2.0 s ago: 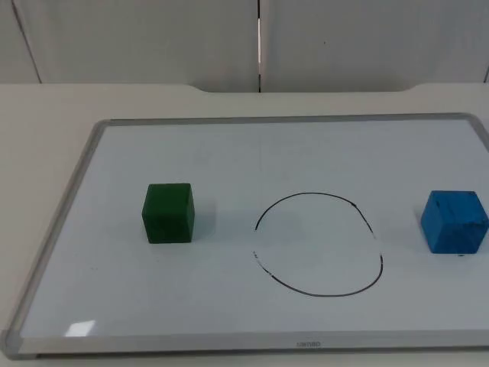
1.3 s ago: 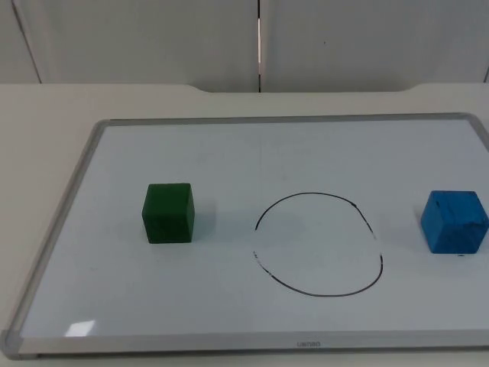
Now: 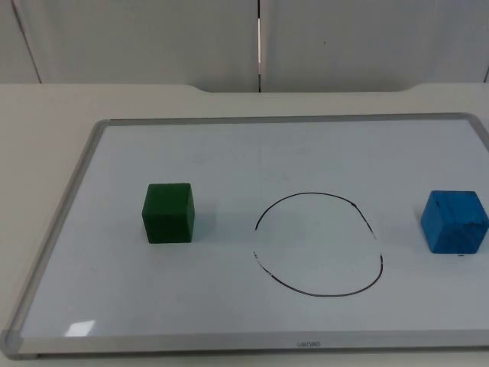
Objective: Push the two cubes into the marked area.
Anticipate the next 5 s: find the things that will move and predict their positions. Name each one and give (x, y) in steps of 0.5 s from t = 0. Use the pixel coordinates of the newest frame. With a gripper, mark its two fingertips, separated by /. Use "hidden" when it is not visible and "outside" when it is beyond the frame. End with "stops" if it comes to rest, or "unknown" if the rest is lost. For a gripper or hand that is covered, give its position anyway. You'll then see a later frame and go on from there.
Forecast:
robot's left gripper: outside outside outside outside (45, 75)/(45, 75) (115, 121)/(115, 121) (122, 147)/(122, 147) (109, 179)/(109, 179) (113, 206)/(113, 206) (121, 207)/(121, 207) (136, 214)/(136, 214)

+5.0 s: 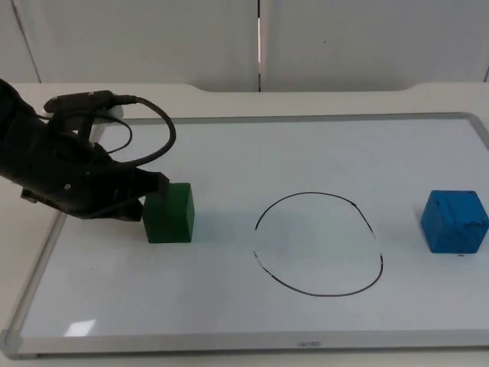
green cube: (168, 213) (175, 214) (181, 214) (194, 217) (201, 218) (207, 219) (216, 221) (227, 224) (238, 227) (249, 229) (261, 232)
robot's left gripper: (136, 214)/(136, 214) (144, 215)/(144, 215) (156, 211)/(156, 211) (171, 214)/(171, 214) (173, 212)/(173, 212) (181, 211)/(181, 211) (197, 216)/(197, 216) (210, 219)/(210, 219) (212, 221)/(212, 221) (217, 227)/(217, 227) (223, 230)/(223, 230)

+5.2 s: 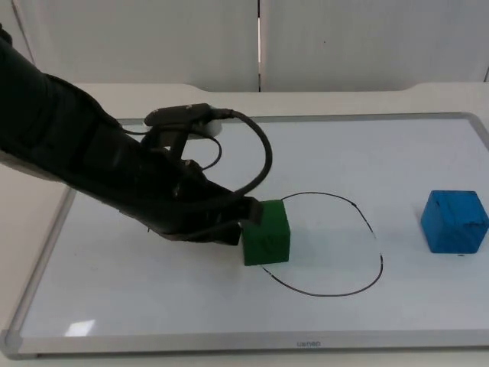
green cube: (265, 232) (270, 232) (276, 232) (284, 232) (293, 232) stops
robot's left gripper: (235, 237)/(235, 237) (234, 234)/(234, 234) (244, 230)/(244, 230) (253, 244)/(253, 244) (265, 235)/(265, 235) (252, 208)/(252, 208) outside outside outside outside outside

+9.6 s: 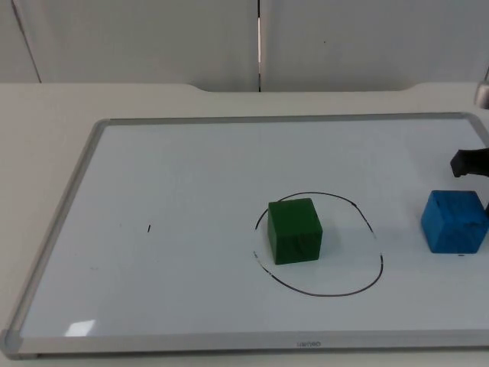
blue cube: (455, 222) (445, 222) (435, 222) (424, 223) (418, 224) (414, 224) (414, 224) (402, 226) (377, 228) stops
robot's right gripper: outside (487, 219)/(487, 219) (481, 216)/(481, 216) (468, 215)/(469, 215) (460, 216)/(460, 216) (463, 221)/(464, 221) (459, 221)/(459, 221) (446, 222)/(446, 222) (419, 229)/(420, 229) (419, 228)/(419, 228) (416, 227)/(416, 227)

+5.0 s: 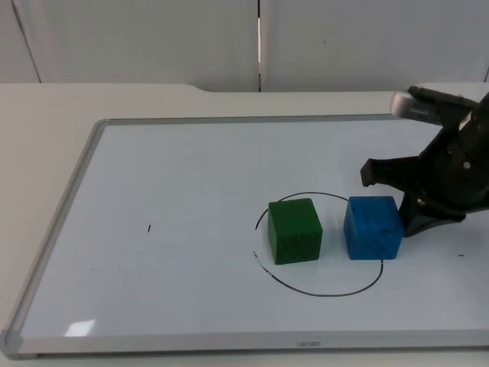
blue cube: (374, 228) (373, 228) (366, 228) (357, 230) (353, 231) (348, 232) stops
robot's right gripper: (416, 227)/(416, 227) (415, 226)/(415, 226) (412, 219)/(412, 219) (397, 219)/(397, 219) (393, 221)/(393, 221) (403, 221)/(403, 221) outside outside stops

